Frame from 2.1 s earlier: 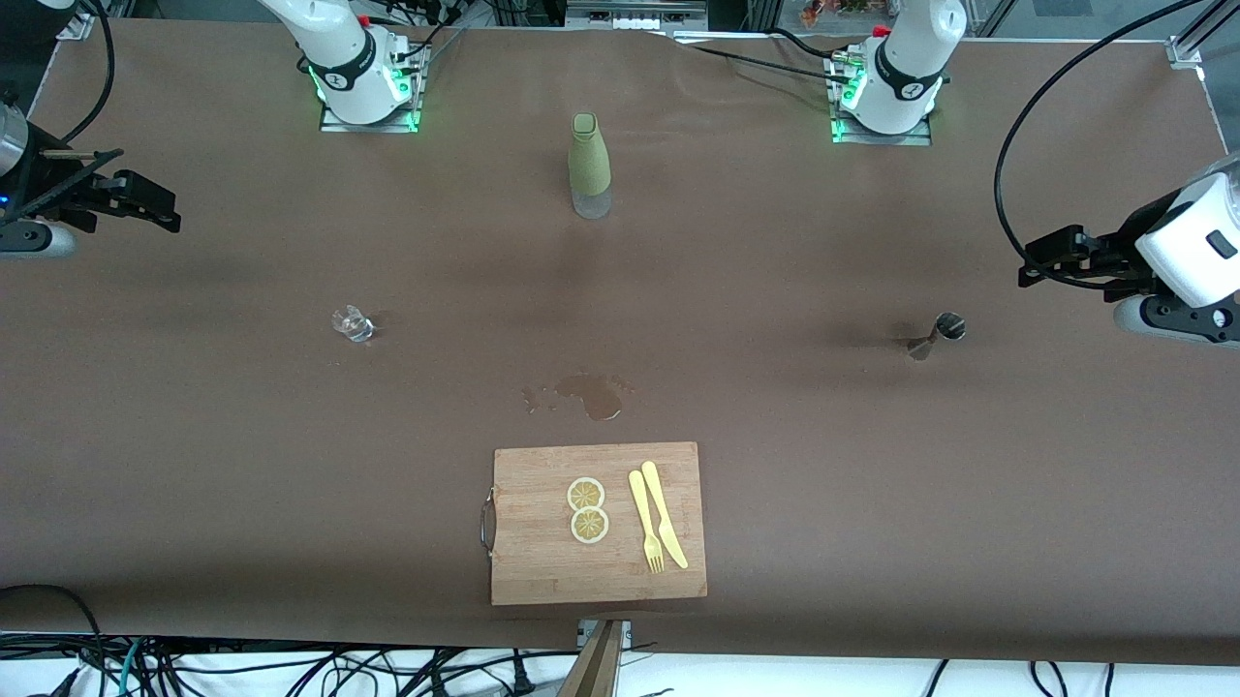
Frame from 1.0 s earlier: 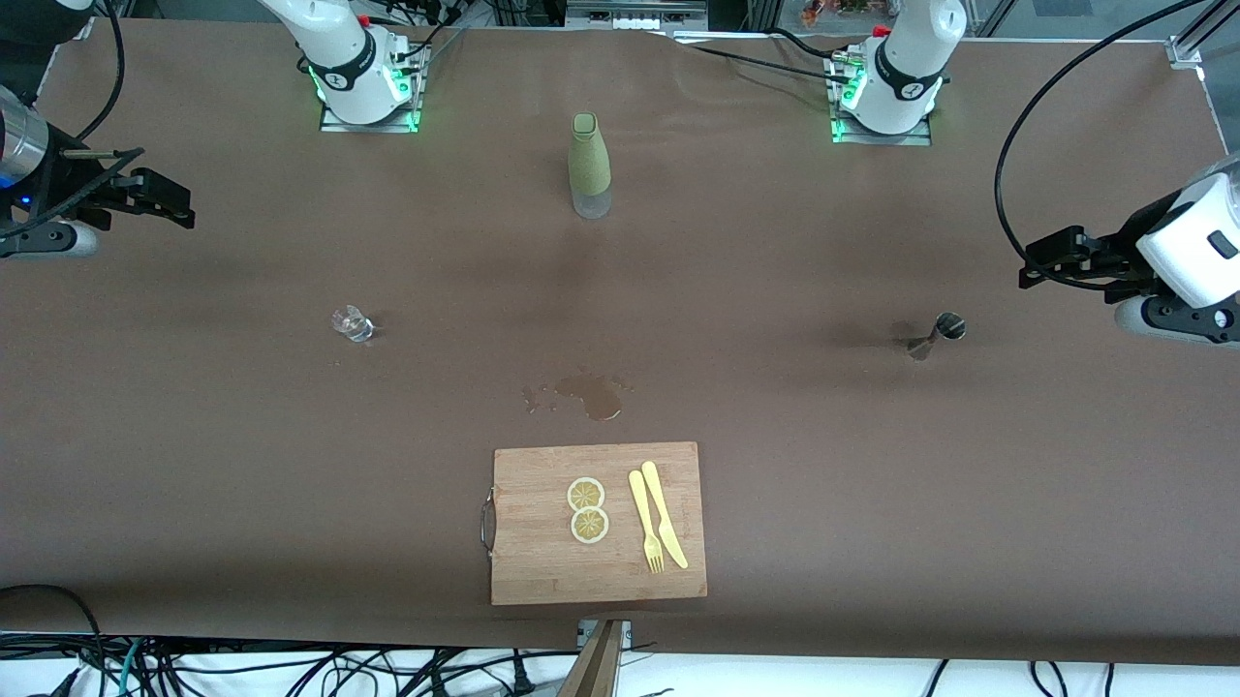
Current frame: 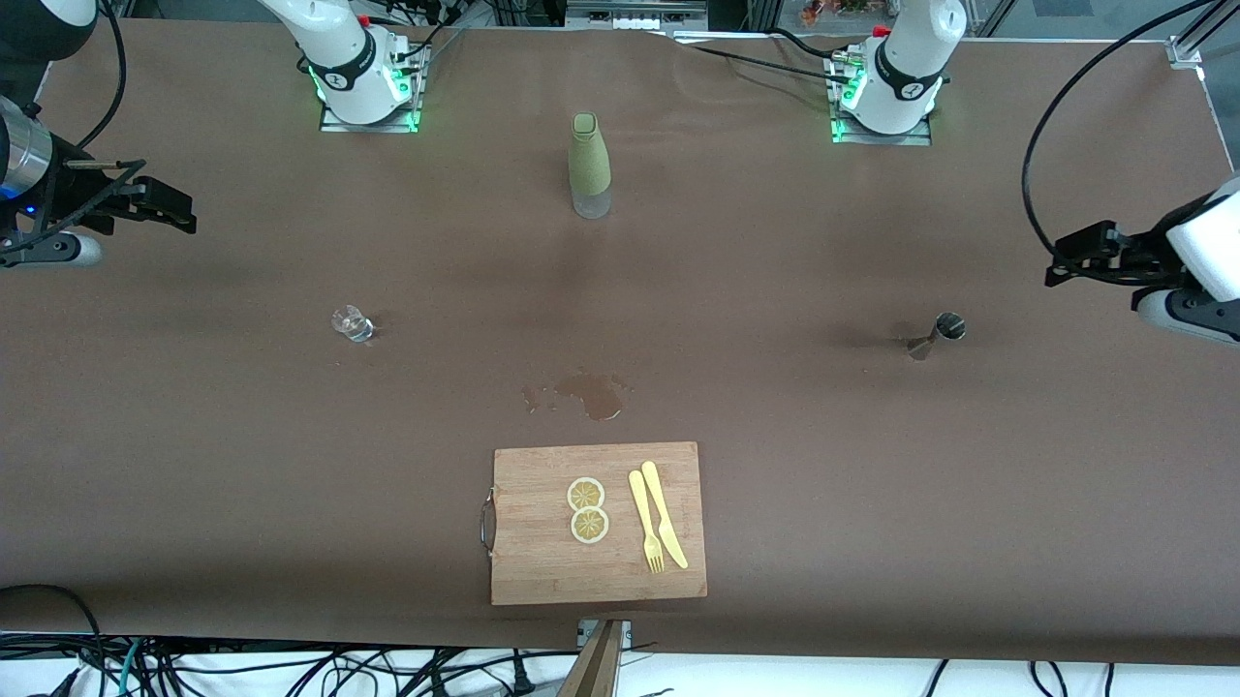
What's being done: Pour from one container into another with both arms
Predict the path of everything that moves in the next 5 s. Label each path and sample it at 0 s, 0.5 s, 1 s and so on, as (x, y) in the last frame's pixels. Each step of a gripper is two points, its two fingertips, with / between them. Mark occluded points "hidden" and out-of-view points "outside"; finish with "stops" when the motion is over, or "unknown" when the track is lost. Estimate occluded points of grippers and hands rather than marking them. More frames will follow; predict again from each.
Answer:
robot's left gripper: (1049, 278)/(1128, 299) (1108, 272)/(1175, 310) (1115, 264)/(1146, 325) (1062, 286)/(1067, 351) (1016, 308)/(1016, 366) (991, 310)/(994, 363) (962, 313)/(970, 362) (938, 319)/(946, 368) (931, 320)/(938, 369) (929, 323)/(935, 365) (926, 332)/(929, 356)
robot's right gripper: (113, 228)/(189, 227) (131, 231)/(196, 214) (149, 268)/(182, 224) (191, 298)/(196, 240) (257, 335)/(253, 281) (294, 348)/(295, 298) (327, 345)/(328, 297) (360, 348)/(359, 301) (375, 334)/(373, 308) (380, 321)/(380, 313) (398, 317)/(396, 309)

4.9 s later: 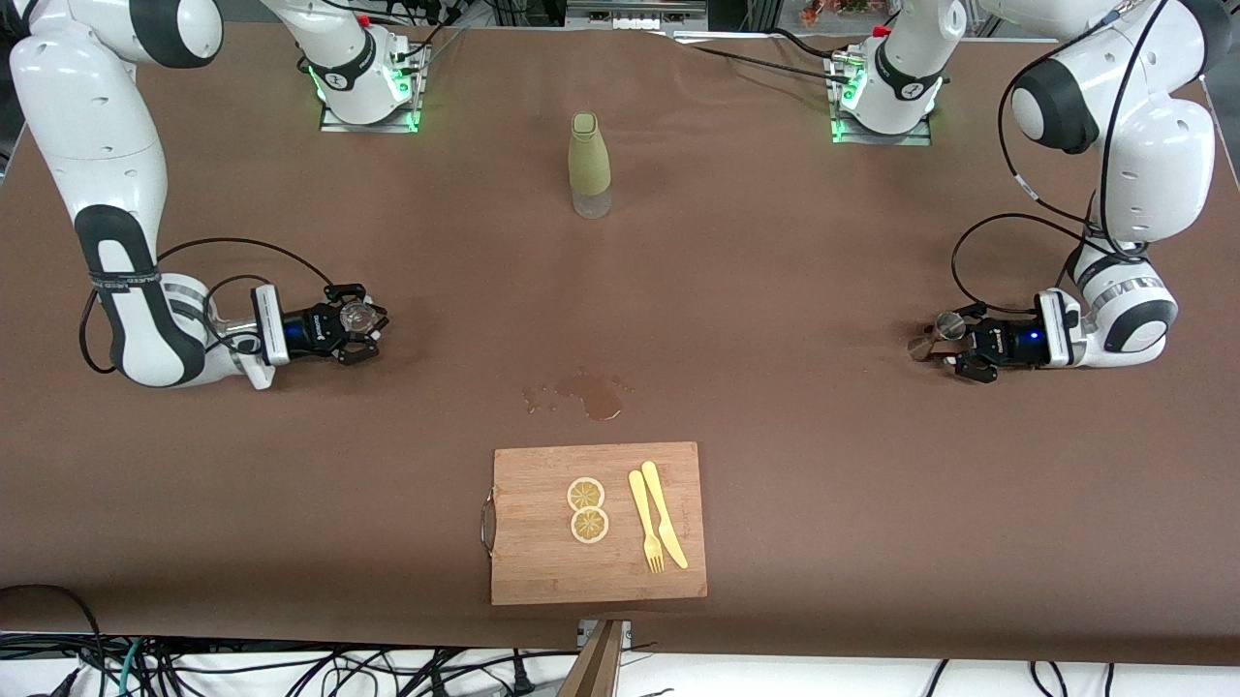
small clear glass cup: (358, 318) (395, 325) (418, 326) (456, 323) (523, 322) (554, 339) (579, 341) (586, 341) (578, 344) (581, 347) (591, 347)
steel jigger: (936, 335) (936, 338) (934, 339) (922, 343) (873, 365) (775, 389) (693, 391) (646, 377) (618, 367) (609, 364) (606, 364)
robot's left gripper: (926, 331)/(930, 357) (925, 337)/(927, 351) (924, 338)/(926, 348) (913, 342)/(915, 353) (864, 367)/(866, 378) (768, 391)/(771, 402) (679, 393)/(682, 405) (640, 379)/(643, 391) (611, 370)/(614, 382) (602, 366)/(605, 378) (599, 368)/(602, 380)
robot's right gripper: (394, 317)/(392, 309) (433, 319)/(430, 311) (461, 322)/(458, 313) (498, 317)/(494, 308) (559, 321)/(556, 311) (582, 340)/(581, 330) (609, 347)/(610, 337) (603, 351)/(604, 341) stops

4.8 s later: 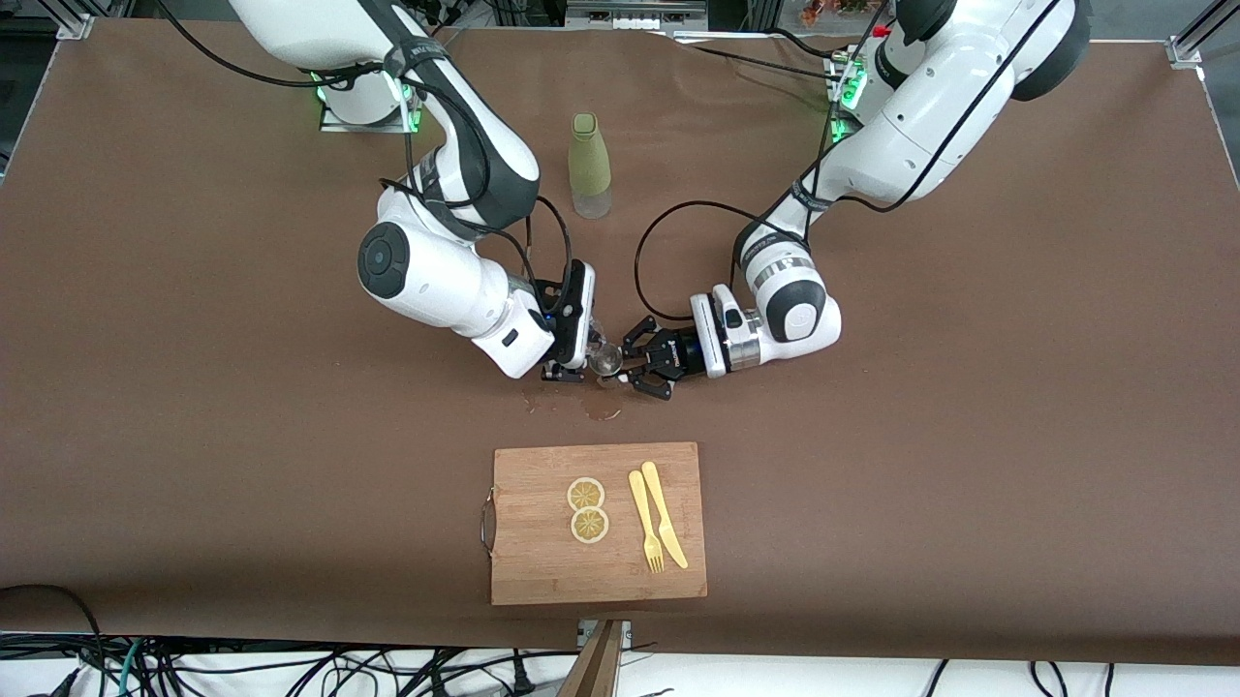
small clear glass cup: (591, 347) (591, 348) (589, 348) (586, 347) (538, 346) (446, 349) (366, 358) (382, 356) stops
steel jigger: (606, 364) (606, 365) (606, 366) (608, 369) (643, 375) (741, 369) (838, 352) (913, 331) (920, 331) (926, 331) (931, 333)
robot's left gripper: (599, 367)/(602, 379) (600, 369)/(602, 381) (600, 369)/(602, 381) (600, 370)/(603, 382) (631, 383)/(634, 394) (735, 371)/(737, 382) (830, 354)/(831, 365) (903, 331)/(904, 342) (920, 328)/(920, 339) (917, 331)/(916, 342) (922, 333)/(922, 359)
robot's right gripper: (595, 354)/(596, 344) (593, 356)/(594, 347) (594, 356)/(595, 347) (597, 359)/(599, 349) (569, 351)/(570, 341) (485, 349)/(483, 339) (401, 356)/(399, 347) (415, 355)/(414, 347) (419, 363)/(413, 339) (376, 379)/(367, 333) (318, 372)/(308, 322)

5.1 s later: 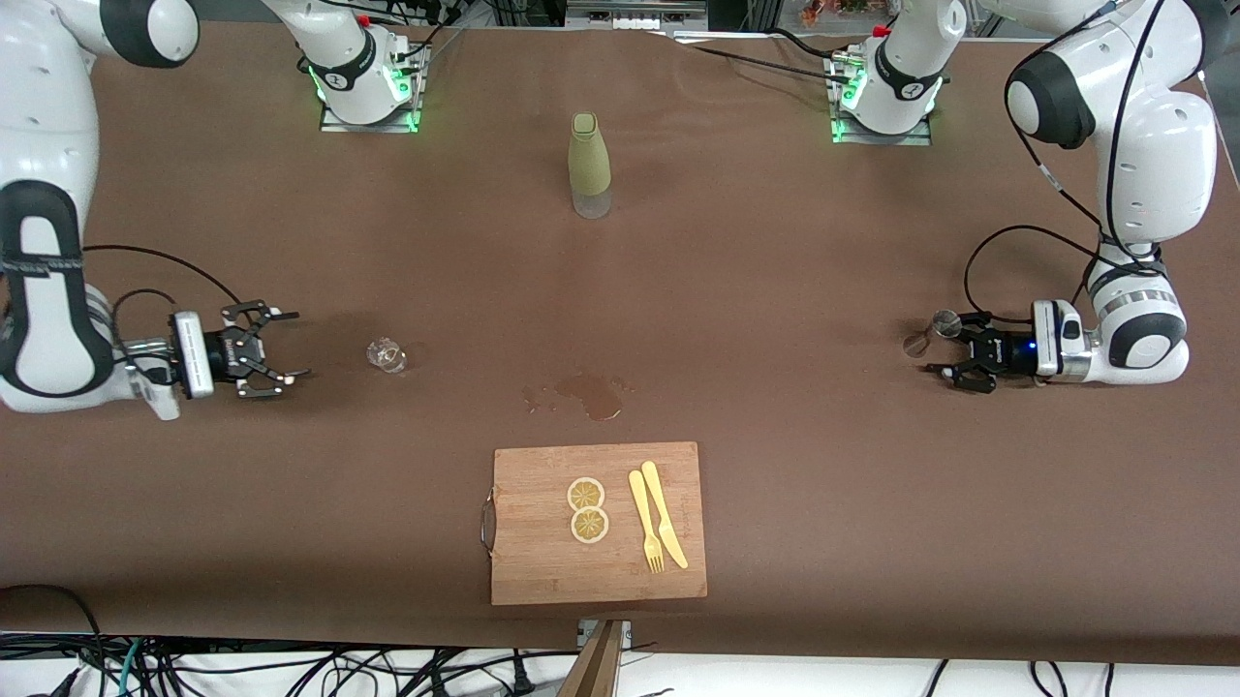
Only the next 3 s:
robot's left gripper: (925, 335)/(926, 366) (973, 355)/(976, 404) (1020, 347)/(1031, 398) (1021, 341)/(1054, 376) (985, 313)/(1045, 336) (1037, 267)/(1110, 292) (1028, 258)/(1106, 269)
robot's right gripper: (309, 369)/(299, 317) (212, 336)/(213, 275) (142, 287)/(171, 228) (109, 229)/(168, 195) (71, 202)/(148, 196) (40, 193)/(121, 196) (42, 206)/(123, 209)

